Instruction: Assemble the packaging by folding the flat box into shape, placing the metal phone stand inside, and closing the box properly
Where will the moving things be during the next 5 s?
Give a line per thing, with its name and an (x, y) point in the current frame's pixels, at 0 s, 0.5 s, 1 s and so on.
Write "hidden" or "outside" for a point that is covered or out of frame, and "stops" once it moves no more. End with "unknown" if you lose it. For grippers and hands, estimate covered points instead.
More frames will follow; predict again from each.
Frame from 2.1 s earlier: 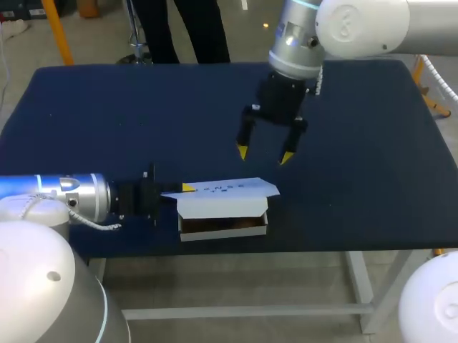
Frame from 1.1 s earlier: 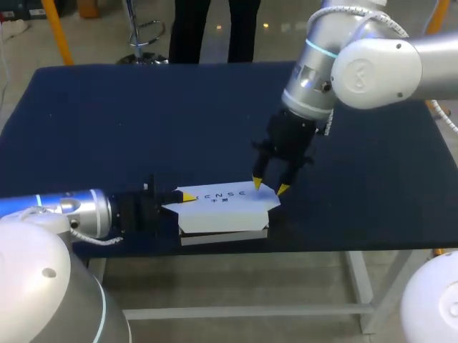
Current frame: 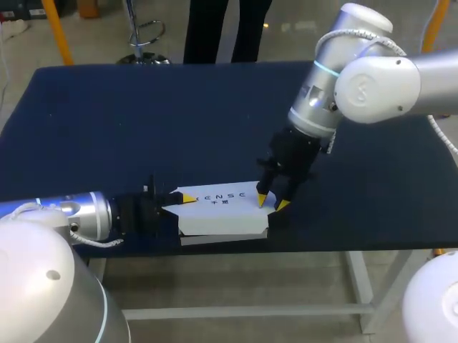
robot's right gripper: (272, 204) (271, 204) (271, 204) (272, 203) (274, 201) (275, 200) (275, 199) (275, 197) (275, 196) (278, 188) (270, 194)

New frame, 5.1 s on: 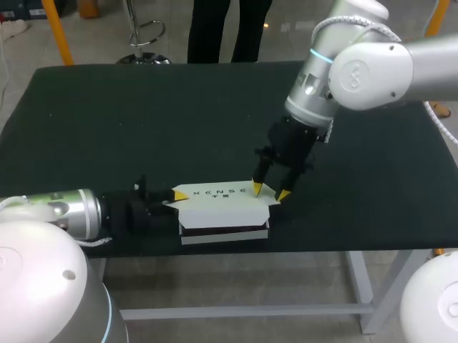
robot's left gripper: (181, 200) (174, 203) (159, 205) (140, 196) (151, 194) (159, 184) (163, 175) (166, 169) (174, 170) (168, 171) (179, 183)

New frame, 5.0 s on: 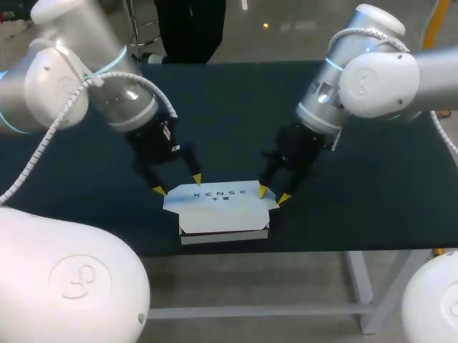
robot's left gripper: (179, 183) (181, 195) (183, 200) (184, 202) (183, 202) (182, 205) (182, 208) (183, 208) (181, 210) (181, 213) (183, 214)
robot's right gripper: (273, 196) (273, 196) (272, 197) (273, 198) (274, 198) (273, 197) (271, 198) (273, 205) (271, 205) stops

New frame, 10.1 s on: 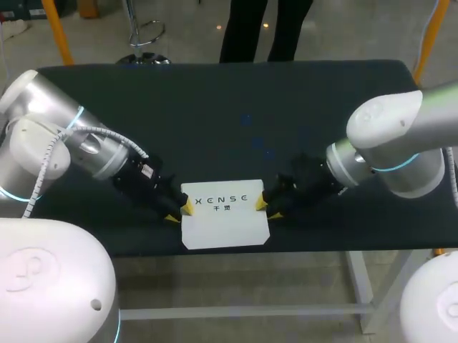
white cardboard box: (225, 214) (223, 214) (225, 210) (224, 208) (224, 206) (224, 204) (225, 203) (225, 202) (224, 201) stops
robot's left gripper: (182, 213) (181, 212) (183, 209) (182, 206) (181, 202) (182, 200) (183, 196) (183, 194) (183, 191) (183, 186) (183, 183)
robot's right gripper: (267, 210) (266, 211) (267, 204) (266, 202) (265, 200) (265, 197) (265, 192) (264, 191) (264, 190) (264, 185) (264, 181)

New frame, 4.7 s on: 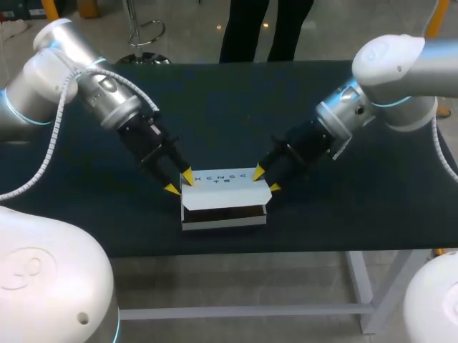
robot's left gripper: (183, 185) (183, 181) (182, 181) (182, 180) (181, 181) (181, 178) (182, 174) stops
robot's right gripper: (264, 184) (264, 180) (264, 178) (264, 178) (264, 178) (265, 175) (265, 172) (263, 169) (260, 169) stops

